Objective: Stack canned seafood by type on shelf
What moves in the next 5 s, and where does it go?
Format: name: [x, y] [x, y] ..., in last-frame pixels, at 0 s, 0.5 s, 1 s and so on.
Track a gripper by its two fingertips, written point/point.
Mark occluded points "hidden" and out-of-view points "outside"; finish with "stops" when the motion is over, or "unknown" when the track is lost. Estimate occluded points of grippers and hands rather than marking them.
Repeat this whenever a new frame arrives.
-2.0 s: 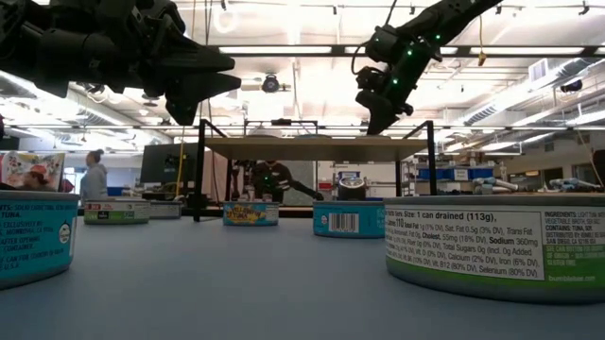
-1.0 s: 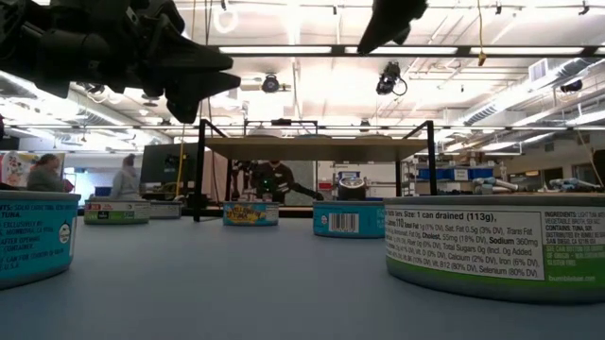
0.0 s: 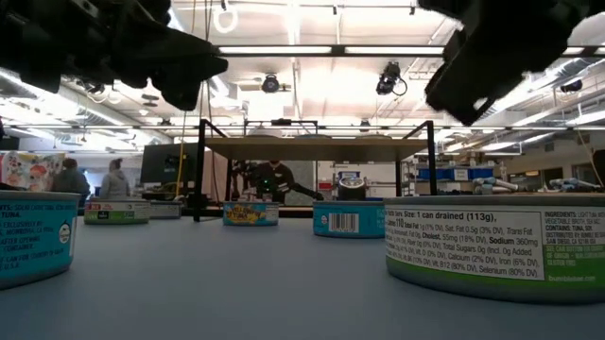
green Bumble Bee tuna can: [510, 247] [501, 245] [473, 237] [453, 230] [444, 230] [423, 230] [417, 230] [417, 230] [394, 230] [383, 230] [379, 230]
robot's left gripper: [225, 62]/[211, 47] [227, 61]/[216, 49] [227, 63]/[216, 52] [251, 65]/[244, 59] [293, 95]/[292, 95] [350, 152]/[332, 165] [348, 168]/[326, 192] [351, 166]/[330, 190] [343, 178]/[320, 202] [330, 195]/[306, 218] [336, 214]/[313, 239]
robot's right gripper: [439, 101]/[439, 101] [461, 183]/[460, 184] [434, 200]/[434, 200] [418, 132]/[418, 132] [536, 199]/[536, 199] [495, 203]/[495, 203] [470, 188]/[469, 188] [502, 179]/[501, 179] [467, 219]/[467, 219] [442, 209]/[441, 210] [445, 211]/[444, 212]

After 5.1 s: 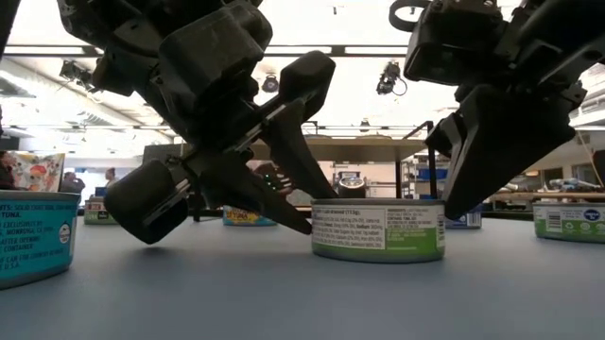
green Bumble Bee tuna can: [378, 230] [379, 227] [380, 224] [385, 213] [398, 216] [405, 223] [405, 223] [402, 219] [397, 210] [396, 201] [394, 193]
teal tuna can with barcode: [353, 219] [351, 219] [350, 218] [350, 218] [350, 218] [350, 218] [349, 218] [342, 218] [336, 217] stops
robot's left gripper: [335, 216]/[313, 239] [328, 224]/[321, 231] [344, 210]/[344, 211] [365, 184]/[365, 184] [391, 150]/[391, 150] [378, 169]/[377, 169] [378, 196]/[367, 210] [375, 207]/[375, 207] [403, 174]/[403, 174] [417, 154]/[417, 154] [423, 145]/[423, 145]
robot's right gripper: [447, 211]/[447, 211] [463, 192]/[455, 195] [484, 186]/[468, 191] [473, 156]/[446, 146] [467, 163]/[434, 143] [463, 217]/[433, 183] [461, 206]/[431, 175] [464, 208]/[433, 177] [459, 207]/[427, 166] [438, 199]/[417, 159] [424, 191]/[414, 165]

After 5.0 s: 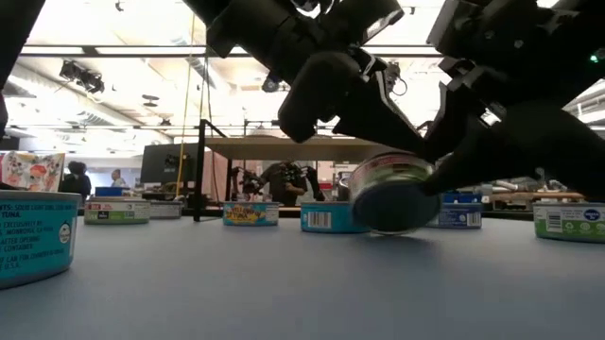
green Bumble Bee tuna can: [394, 193] [402, 201] [410, 210] [418, 218] [410, 218] [403, 218] [405, 219] [409, 220] [374, 222] [344, 224] [331, 225]
robot's left gripper: [423, 145]/[423, 145] [407, 151]/[406, 154] [397, 177]/[390, 190] [398, 179]/[389, 192] [394, 204]/[388, 212] [400, 197]/[398, 201] [399, 192]/[399, 193] [395, 218]/[395, 218] [350, 204]/[350, 204] [345, 197]/[330, 206] [312, 185]/[283, 198]
robot's right gripper: [424, 191]/[414, 165] [417, 178]/[414, 166] [471, 192]/[462, 179] [497, 187]/[485, 175] [499, 187]/[486, 175] [495, 171]/[482, 160] [499, 169]/[487, 159] stops

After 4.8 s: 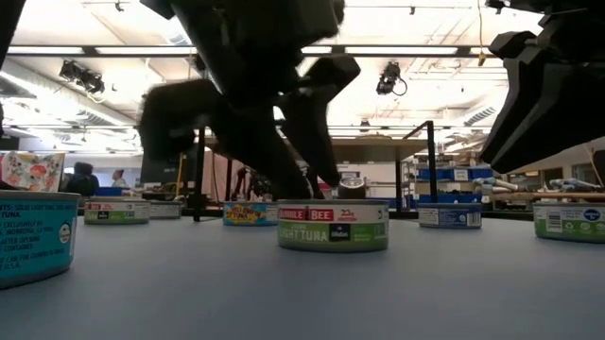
green Bumble Bee tuna can: [333, 225] [328, 225] [320, 226] [339, 226] [348, 222] [356, 219] [363, 220] [372, 208] [381, 201] [380, 196] [379, 182]
robot's left gripper: [334, 184]/[308, 199] [311, 195]/[281, 211] [299, 166]/[266, 180] [300, 203]/[271, 221] [316, 203]/[290, 223] [319, 219]/[315, 223] [339, 199]/[339, 199] [359, 184]/[359, 184] [372, 171]/[372, 171] [385, 150]/[384, 150] [379, 94]/[365, 83]
robot's right gripper: [502, 169]/[490, 160] [498, 168]/[486, 158] [494, 168]/[483, 158] [483, 167]/[472, 158] [482, 167]/[471, 157] [480, 166]/[469, 157] [469, 187]/[447, 169] [433, 224]/[412, 176] [407, 222]/[395, 180] [404, 210]/[397, 187] [411, 211]/[403, 188]

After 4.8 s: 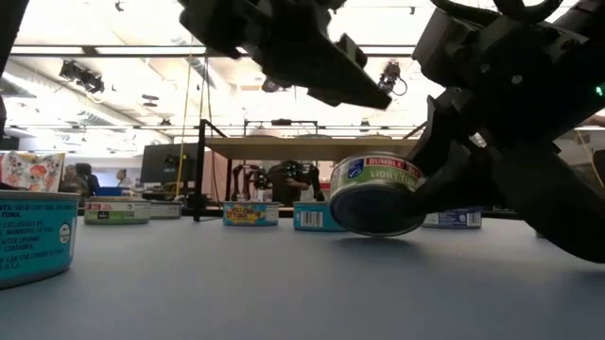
green Bumble Bee tuna can: [378, 195] [379, 163] [368, 110] [360, 71] [361, 79] [363, 104] [365, 118] [372, 123] [372, 127] stops
robot's left gripper: [386, 106]/[376, 99] [346, 51]/[336, 32] [292, 39]/[282, 15] [280, 59]/[274, 36] [281, 62]/[276, 42] [281, 62]/[276, 42] [281, 62]/[276, 42] [281, 61]/[276, 41] stops
robot's right gripper: [407, 210]/[400, 187] [416, 197]/[407, 175] [392, 117]/[384, 100] [374, 71]/[369, 57] [373, 86]/[369, 74] [368, 109]/[367, 99] [370, 122]/[368, 112] [375, 127]/[374, 117] stops

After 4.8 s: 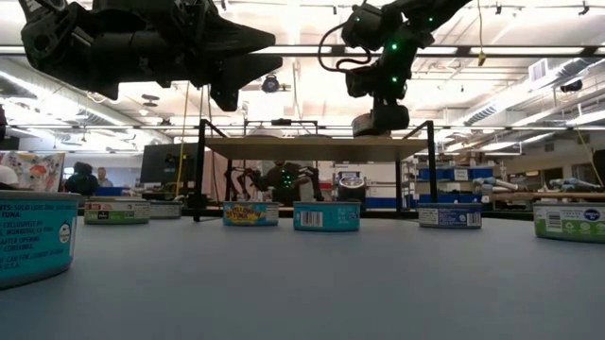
teal tuna can with black text: [11, 239] [11, 239] [11, 239] [11, 239] [11, 239] [11, 239] [11, 239] [11, 239] [11, 239] [68, 235] [160, 228]
robot's left gripper: [281, 60]/[275, 39] [281, 58]/[274, 36] [281, 58]/[274, 36] [281, 59]/[274, 40] [276, 59]/[276, 59] [255, 70]/[255, 70] [145, 72]/[145, 72] outside outside [118, 200]/[118, 200] [194, 196]/[194, 196]
robot's right gripper: [376, 134]/[374, 117] [379, 131]/[380, 118] [380, 127]/[381, 115] [381, 89]/[385, 85] [367, 81]/[367, 81] [366, 75]/[366, 75] [388, 65]/[388, 65] [397, 56]/[397, 56] stops

